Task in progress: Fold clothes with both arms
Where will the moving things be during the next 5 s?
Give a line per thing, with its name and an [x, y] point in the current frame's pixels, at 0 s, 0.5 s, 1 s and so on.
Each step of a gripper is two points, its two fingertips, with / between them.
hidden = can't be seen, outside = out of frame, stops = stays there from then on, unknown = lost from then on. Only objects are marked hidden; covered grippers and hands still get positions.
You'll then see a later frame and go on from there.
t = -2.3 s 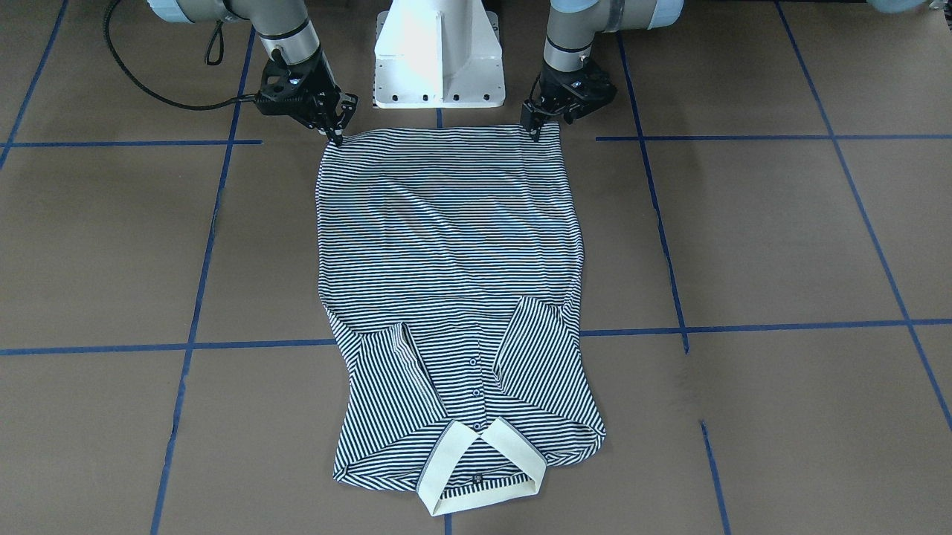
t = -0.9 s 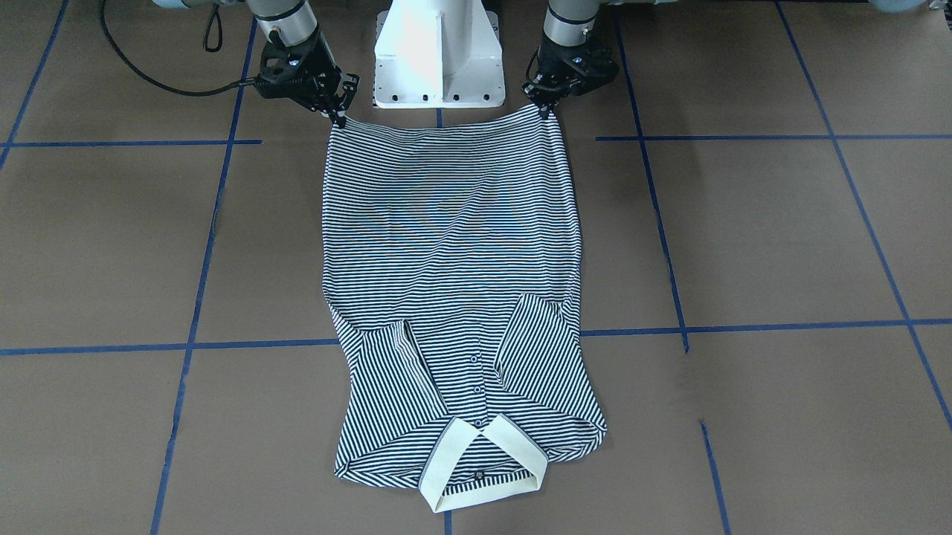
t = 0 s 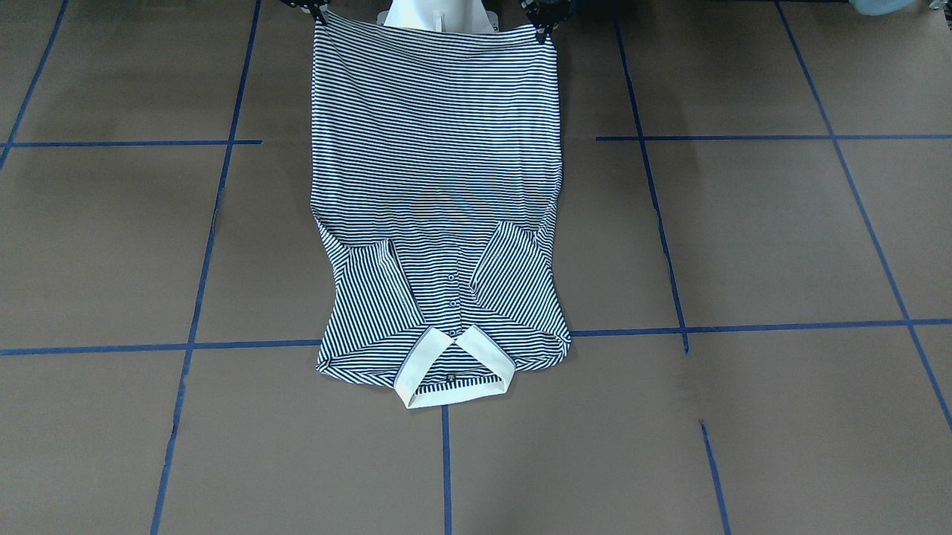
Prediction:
striped shirt with white collar: [439, 210] [441, 237] [443, 264] [445, 281] [448, 293] [451, 302] stops
robot's left gripper: [541, 43]/[540, 43] [547, 61]/[546, 61] [573, 127]/[572, 127] [584, 217]/[583, 217] [609, 318]/[608, 319] [611, 336]/[610, 336] [600, 338]/[599, 338] [596, 338]/[593, 338] [602, 332]/[574, 341] [612, 323]/[565, 337] [602, 307]/[554, 318]
robot's right gripper: [325, 23]/[324, 23] [328, 71]/[327, 71] [311, 178]/[310, 178] [311, 266]/[310, 266] [319, 320]/[317, 320] [299, 379]/[297, 378] [298, 389]/[297, 388] [309, 383]/[306, 383] [328, 380]/[288, 378] [351, 338]/[297, 337] [343, 272]/[295, 269]

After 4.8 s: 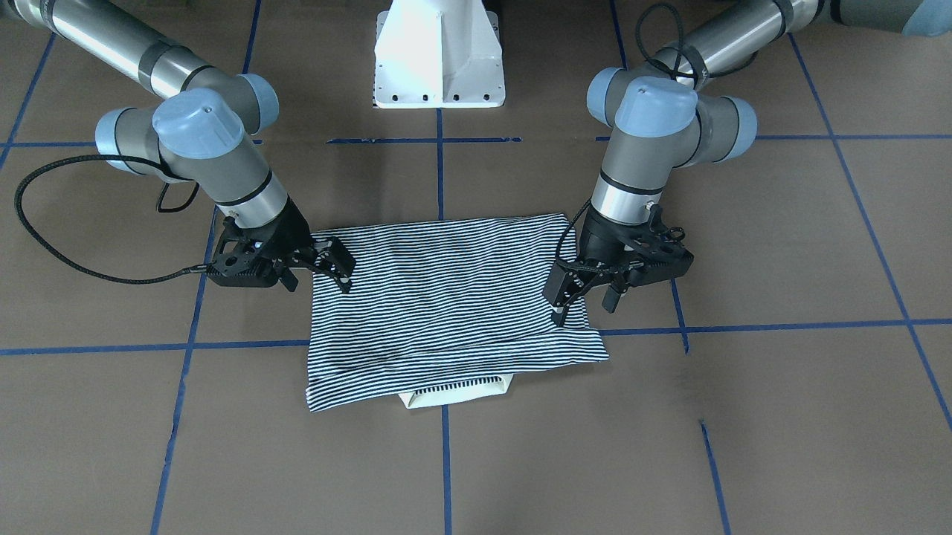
striped shirt with white collar: [449, 308] [449, 308] [449, 308] [448, 307] [447, 306] [415, 280] [370, 240] [358, 223] [346, 206] stops
robot's left gripper: [605, 312]/[557, 324] [595, 301]/[547, 311] [592, 299]/[544, 309] [590, 298]/[542, 308] [588, 297]/[539, 306] [581, 291]/[532, 298] [562, 276]/[513, 282] [540, 255]/[492, 260] [516, 187]/[476, 201] [502, 155]/[470, 174] [489, 159]/[458, 179]
robot's right gripper: [346, 290]/[297, 288] [337, 252]/[293, 249] [338, 244]/[296, 240] [335, 241]/[306, 238] [323, 233]/[321, 233] [299, 214]/[298, 214] [269, 140]/[267, 140] [284, 93]/[272, 91] [311, 109]/[274, 103] [325, 124]/[284, 121] [322, 132]/[281, 129]

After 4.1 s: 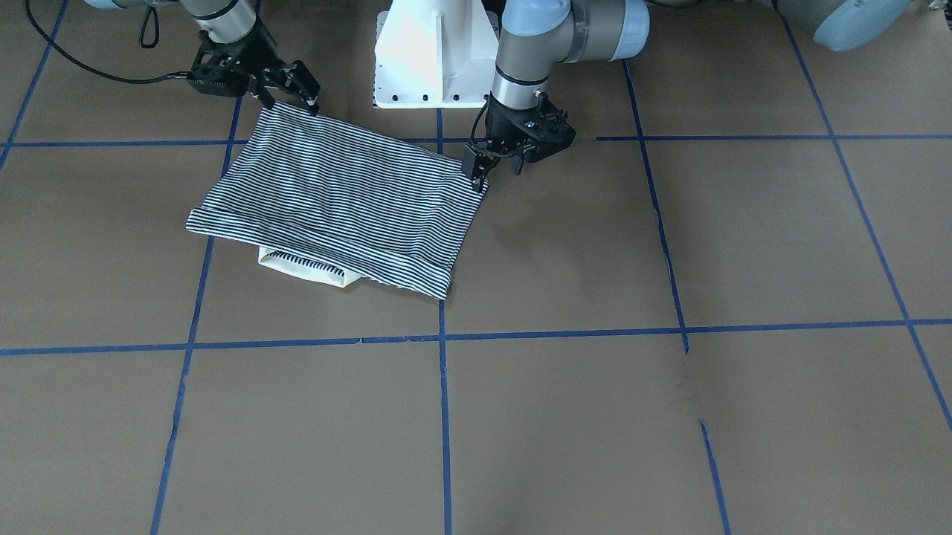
striped shirt with white collar: [344, 202] [344, 202] [344, 202] [345, 203] [365, 214] [384, 224] [415, 257] [441, 289] [445, 296] [449, 303] [449, 303]
robot's left gripper: [513, 175]/[476, 191] [499, 154]/[468, 173] [487, 160]/[458, 180] [477, 169]/[465, 177] [475, 180]/[474, 181] [509, 231]/[508, 232] [537, 322]/[535, 323] [522, 393]/[521, 394] [555, 416]/[533, 423] [603, 373]/[549, 385] [605, 298]/[549, 304]
robot's right gripper: [316, 113]/[275, 108] [324, 126]/[284, 123] [321, 133]/[281, 129] [321, 134]/[280, 130] [320, 135]/[279, 131] [319, 138]/[278, 133] [319, 144]/[279, 139] [322, 145]/[281, 140] [331, 151]/[290, 148] [344, 177]/[296, 178] [387, 194]/[334, 193]

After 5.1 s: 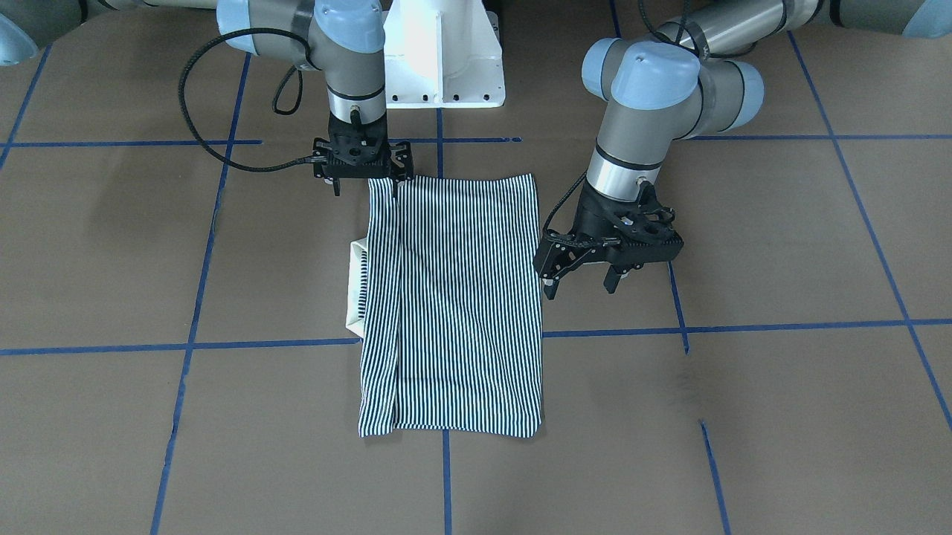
robot's right gripper: [393, 194]/[341, 193] [399, 190]/[350, 189] [395, 192]/[347, 191] [388, 192]/[340, 192] [373, 196]/[324, 196] [339, 191]/[288, 191] [362, 187]/[311, 192] [387, 188]/[344, 197] [369, 184]/[349, 187] stops

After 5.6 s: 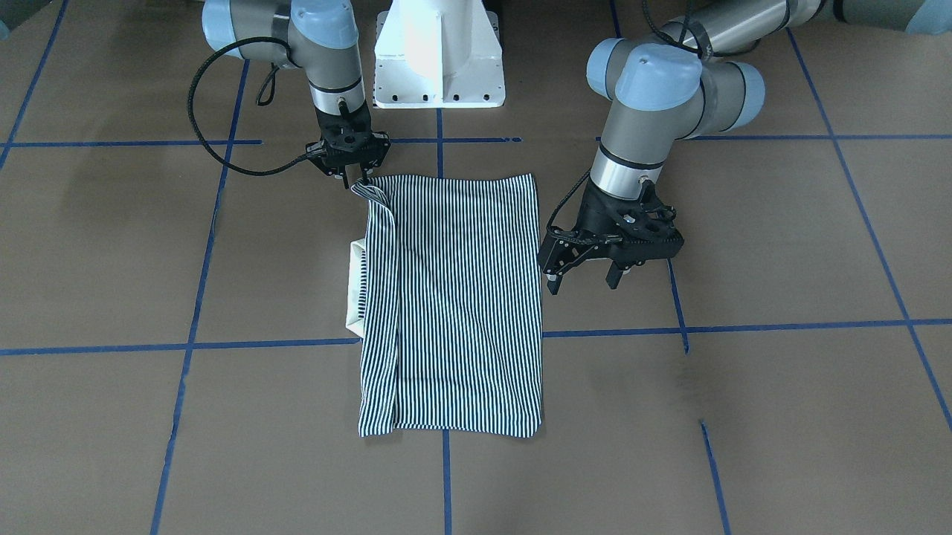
robot's right gripper: [365, 183]/[348, 186] [365, 183]/[348, 187] [365, 185]/[347, 188] [364, 187]/[349, 189] [358, 188]/[358, 188] [357, 183]/[357, 183] [355, 171]/[355, 171] [360, 161]/[357, 161] [367, 179]/[333, 172] [375, 214]/[324, 214] [370, 212]/[320, 218]

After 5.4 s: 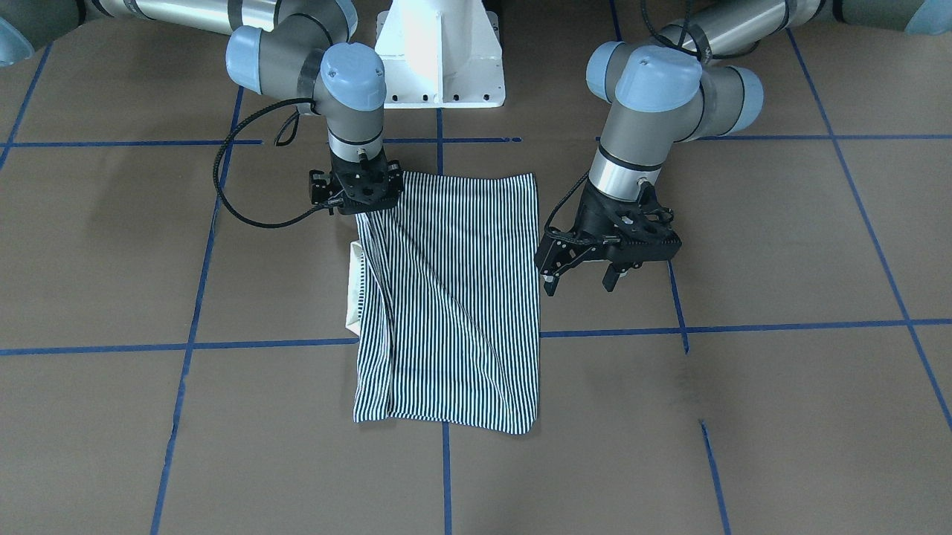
striped shirt with white collar: [446, 299] [446, 299] [446, 299] [443, 299] [441, 300] [434, 300] [428, 299] stops
robot's right gripper: [381, 204]/[333, 211] [380, 202]/[332, 210] [373, 206]/[325, 213] [363, 211]/[314, 217] [346, 221]/[296, 226] [332, 231]/[281, 236] [293, 234]/[240, 240] [242, 230]/[185, 239] [322, 273]/[265, 286] [396, 308]/[340, 322] [385, 315]/[330, 327]

